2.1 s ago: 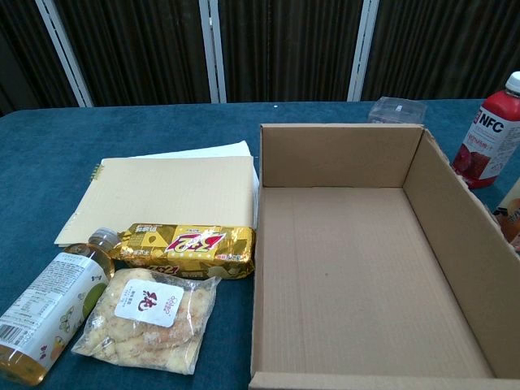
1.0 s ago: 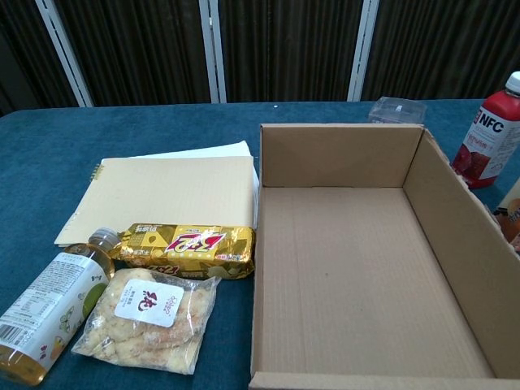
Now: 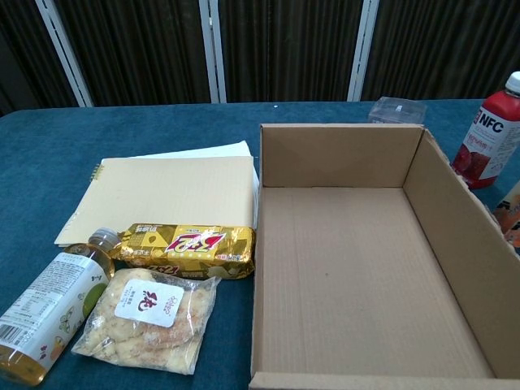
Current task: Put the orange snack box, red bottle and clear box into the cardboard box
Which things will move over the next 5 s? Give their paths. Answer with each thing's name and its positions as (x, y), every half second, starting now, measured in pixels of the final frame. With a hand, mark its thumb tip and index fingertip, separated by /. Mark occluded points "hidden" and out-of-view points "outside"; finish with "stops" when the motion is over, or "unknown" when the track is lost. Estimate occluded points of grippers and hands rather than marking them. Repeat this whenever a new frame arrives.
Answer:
orange snack box: (514, 210) (514, 153) (470, 73) (399, 63) (330, 128) (287, 164) stops
five-fingered robot hand: outside outside outside outside (353, 74)/(332, 10) (388, 58)/(353, 0) (403, 46)/(370, 0) (427, 89)/(387, 18) (460, 118)/(413, 52) (489, 132)/(440, 74) (511, 130)/(469, 78)

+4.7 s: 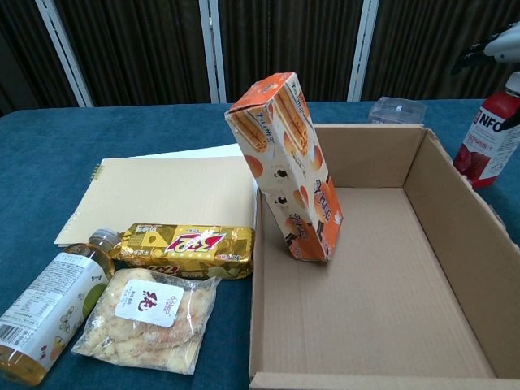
red juice bottle: (492, 135) (492, 135) (496, 136) (499, 131) (490, 98) (455, 37) (439, 85) (372, 152) (330, 189) stops
five-fingered robot hand: (501, 128)/(453, 71) (518, 132)/(480, 83) (505, 135)/(485, 98) (500, 131)/(489, 101) (493, 97)/(480, 64) (458, 32)/(444, 0) (444, 83)/(408, 30) (444, 85)/(402, 17) outside (396, 70)/(377, 9) (385, 89)/(367, 31)

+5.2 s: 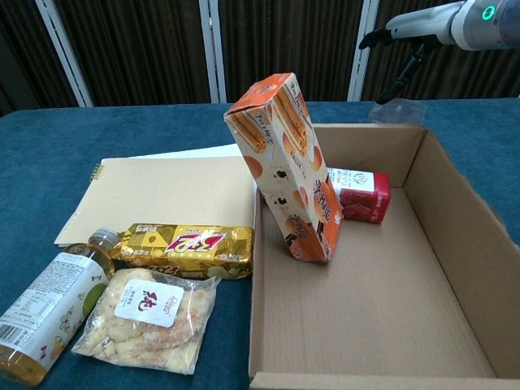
clear plastic box of capsules: (393, 130) (393, 130) (393, 130) (393, 131) (381, 113) (388, 59) (425, 70) (442, 103) (410, 173) (414, 260) (415, 271)
five-fingered robot hand: (378, 102)/(361, 46) (377, 122)/(359, 74) (389, 128)/(370, 81) (402, 131)/(383, 94) (386, 121)/(373, 81) (392, 63)/(382, 19) (430, 74)/(410, 20) (446, 109)/(418, 51) (461, 151)/(409, 82) (455, 119)/(401, 43) (449, 48)/(405, 7)

